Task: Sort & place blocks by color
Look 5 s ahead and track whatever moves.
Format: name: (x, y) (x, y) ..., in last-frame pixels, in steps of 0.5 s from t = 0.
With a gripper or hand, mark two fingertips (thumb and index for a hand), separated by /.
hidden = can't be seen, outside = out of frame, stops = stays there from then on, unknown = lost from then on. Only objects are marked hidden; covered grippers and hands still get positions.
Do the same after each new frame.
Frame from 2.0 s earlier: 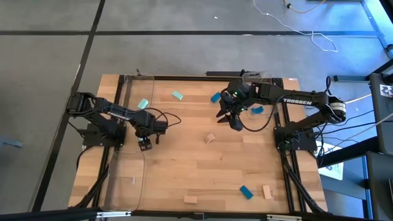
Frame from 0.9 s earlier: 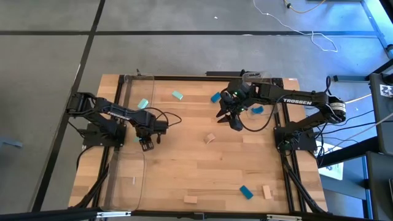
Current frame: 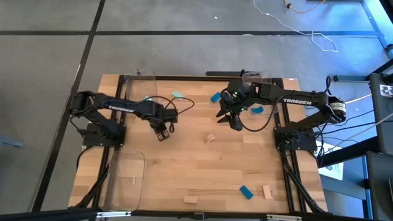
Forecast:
mint green triangular block: hidden hidden (147, 100) (143, 101) (141, 102) (141, 102) (141, 102) (141, 102) (138, 102) (135, 102) (134, 102)
robot's left gripper: (160, 125)/(162, 129) (160, 104)/(163, 108) (147, 89)/(151, 92) (145, 95)/(149, 97) (143, 97)/(147, 99) (143, 96)/(147, 99) (143, 97)/(148, 99) (142, 96)/(147, 98) (143, 97)/(148, 100) (146, 94)/(151, 97) (147, 92)/(152, 95)
robot's right gripper: (218, 122)/(216, 117) (218, 122)/(216, 117) (218, 122)/(216, 117) (218, 122)/(216, 117) (218, 122)/(216, 117) (218, 122)/(216, 117) (217, 122)/(216, 117) (215, 120)/(213, 115) (213, 119)/(211, 113) (210, 110)/(210, 105) (212, 101)/(213, 98)

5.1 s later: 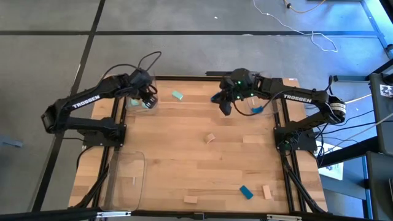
blue rectangular block: (216, 97) (216, 97) (216, 97) (216, 97) (216, 97) (216, 97) (216, 97) (216, 97) (216, 95) (219, 91) (223, 88)
human hand: outside outside outside (249, 218)/(246, 206) (237, 216)/(232, 202) (234, 214)/(227, 199) (235, 213)/(228, 198) (234, 212)/(227, 198) (240, 216)/(235, 204) (252, 219)/(250, 209) (263, 219)/(261, 209)
robot's left gripper: (147, 92)/(152, 96) (153, 91)/(158, 95) stops
robot's right gripper: (212, 101)/(213, 98) (217, 91)/(220, 86) (223, 76)/(225, 69) (223, 86)/(222, 80) (218, 97)/(215, 91) (217, 99)/(214, 94) (218, 98)/(215, 93) (217, 100)/(215, 95) (217, 99)/(216, 95) (223, 98)/(222, 94) (234, 88)/(234, 85)

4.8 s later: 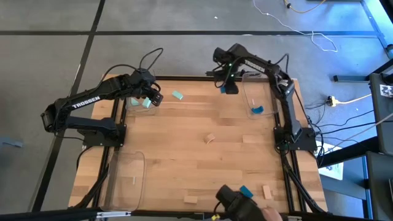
blue rectangular block: (223, 88) hidden (255, 74) (254, 82) (253, 91) (253, 96) (252, 96) (252, 96) hidden hidden hidden
robot's left gripper: (155, 90)/(159, 93) (155, 90)/(159, 93) (155, 89)/(159, 93) (155, 89)/(159, 93) (156, 91)/(160, 95) (156, 91)/(160, 95) (156, 92)/(161, 96) (160, 96)/(162, 101) (170, 105)/(170, 111) (188, 114)/(189, 120) (201, 124)/(204, 129)
robot's right gripper: (228, 93)/(227, 89) (244, 80)/(246, 76) (250, 78)/(253, 75) (253, 93)/(256, 91) (253, 96)/(256, 94) (251, 96)/(258, 93) (247, 90)/(253, 84) (237, 107)/(235, 97) (234, 114)/(231, 104) stops

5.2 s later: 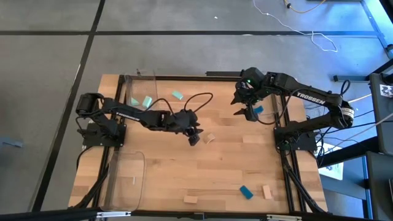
robot's left gripper: (201, 125)/(203, 130) (202, 129)/(205, 135) (208, 133)/(211, 141) (207, 132)/(210, 139) (206, 133)/(210, 140) (208, 135)/(212, 142) (207, 134)/(211, 142) (206, 135)/(210, 142) (206, 135)/(209, 140) (207, 137)/(209, 141) (203, 133)/(204, 137)

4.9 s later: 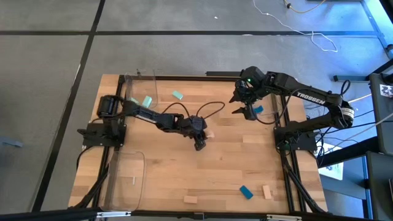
natural wood arch block: (209, 135) (183, 146) (158, 158) hidden hidden hidden hidden hidden hidden (134, 173) (134, 173)
robot's left gripper: (206, 134)/(207, 138) (184, 135)/(186, 139) (154, 155)/(156, 159) (133, 174)/(134, 177) (128, 175)/(131, 179) (130, 174)/(133, 180) (132, 173)/(135, 178) (132, 173)/(135, 179) (137, 172)/(141, 177) (166, 157)/(167, 163) (171, 158)/(168, 165)
robot's right gripper: (232, 113)/(229, 103) (232, 113)/(229, 103) (230, 117)/(225, 107) (230, 119)/(225, 109) (230, 118)/(225, 109) (230, 118)/(225, 109) (230, 119)/(225, 109) (230, 119)/(225, 109) (230, 119)/(225, 109) (233, 127)/(226, 117) (233, 143)/(225, 133)

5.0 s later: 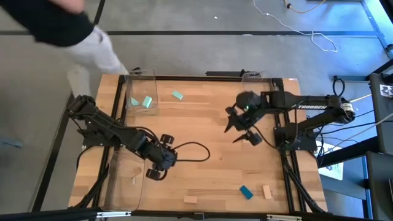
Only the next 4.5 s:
robot's left gripper: (171, 158)/(168, 165) (171, 158)/(168, 164) (170, 156)/(167, 163) (171, 156)/(167, 162) (171, 156)/(166, 163) (171, 155)/(167, 161) (171, 152)/(167, 158) (171, 149)/(167, 155) (180, 137)/(178, 144) (184, 131)/(183, 137)
robot's right gripper: (233, 143)/(225, 133) (242, 167)/(237, 156) (253, 186)/(255, 176) (249, 200)/(255, 191) (247, 200)/(253, 191) (249, 195)/(253, 190) (247, 186)/(250, 182) (253, 155)/(257, 151) (259, 115)/(264, 112) (261, 93)/(266, 90)

